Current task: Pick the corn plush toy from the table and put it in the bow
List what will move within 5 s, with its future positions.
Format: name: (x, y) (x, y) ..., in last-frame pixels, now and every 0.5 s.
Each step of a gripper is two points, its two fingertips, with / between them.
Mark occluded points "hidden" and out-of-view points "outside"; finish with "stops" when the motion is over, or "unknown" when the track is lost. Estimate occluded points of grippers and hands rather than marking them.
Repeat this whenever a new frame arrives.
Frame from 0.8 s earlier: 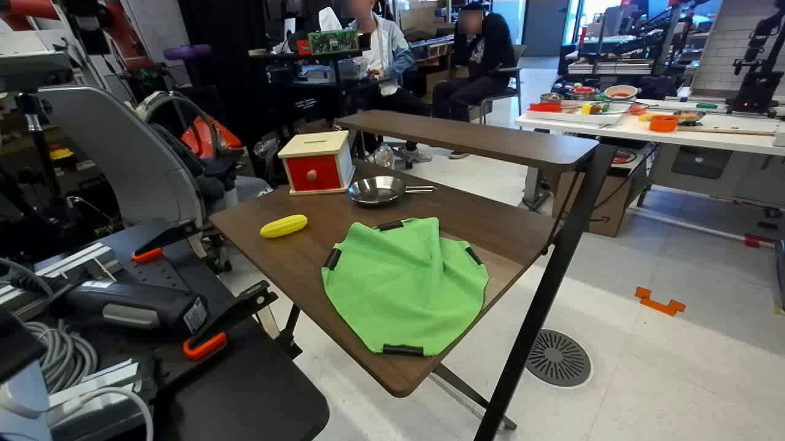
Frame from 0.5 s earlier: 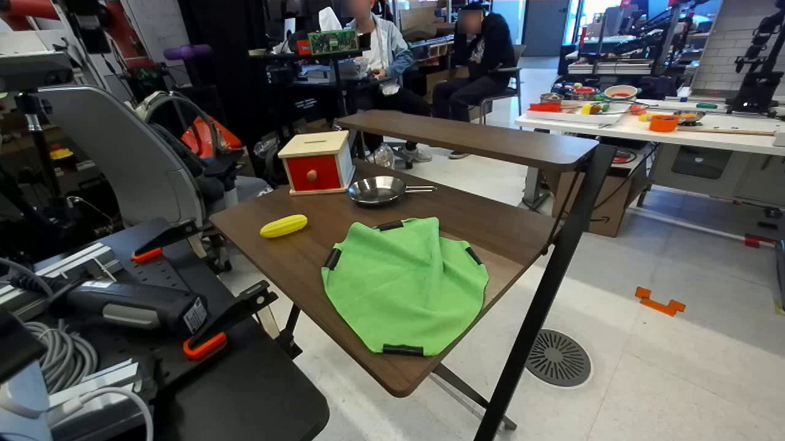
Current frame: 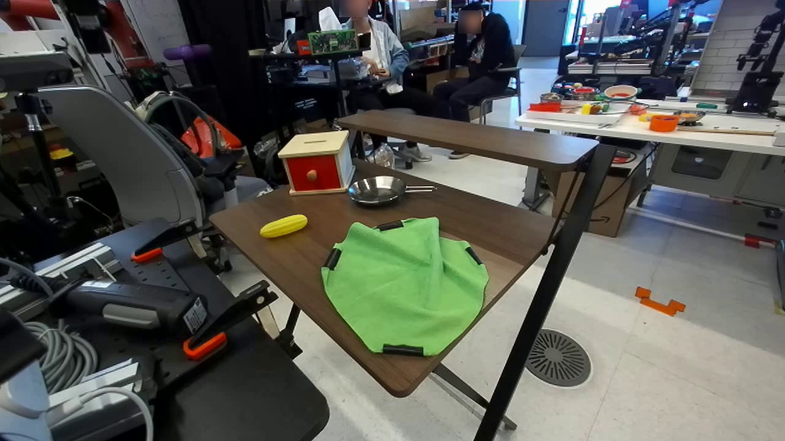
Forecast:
gripper: (101, 49)/(90, 36) (101, 49)/(90, 36) (101, 49)/(90, 36) (101, 49)/(90, 36) (101, 49)/(90, 36) (101, 49)/(90, 36) (101, 49)/(90, 36) (110, 61)/(102, 47) (167, 118)/(161, 103) (208, 173)/(206, 158) (229, 207)/(233, 194)

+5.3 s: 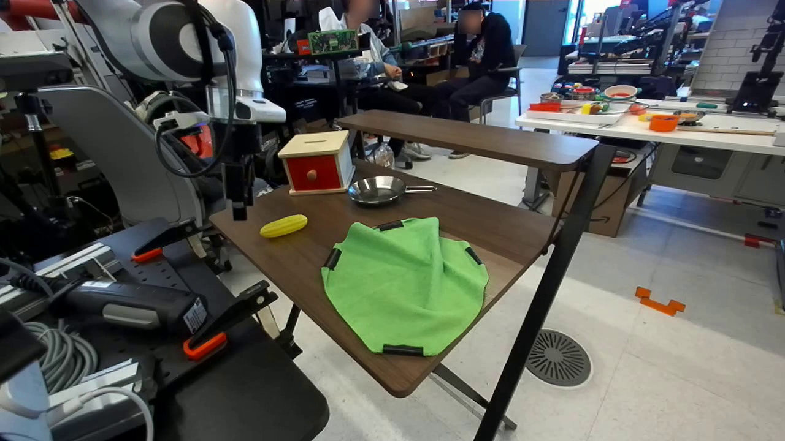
yellow corn plush toy: (283, 225) (283, 225) (285, 225) (289, 217) (296, 197) (324, 176) (348, 165) (360, 165) (367, 170) (372, 174) (374, 181)
gripper: (242, 218)/(248, 205) (264, 232)/(274, 218) (283, 236)/(289, 224) (290, 229)/(294, 222) (296, 209)/(301, 201) (321, 187)/(326, 179) (351, 178)/(355, 172) (362, 174)/(365, 168) (366, 181)/(369, 175) (374, 183)/(377, 177) (377, 188)/(381, 179)

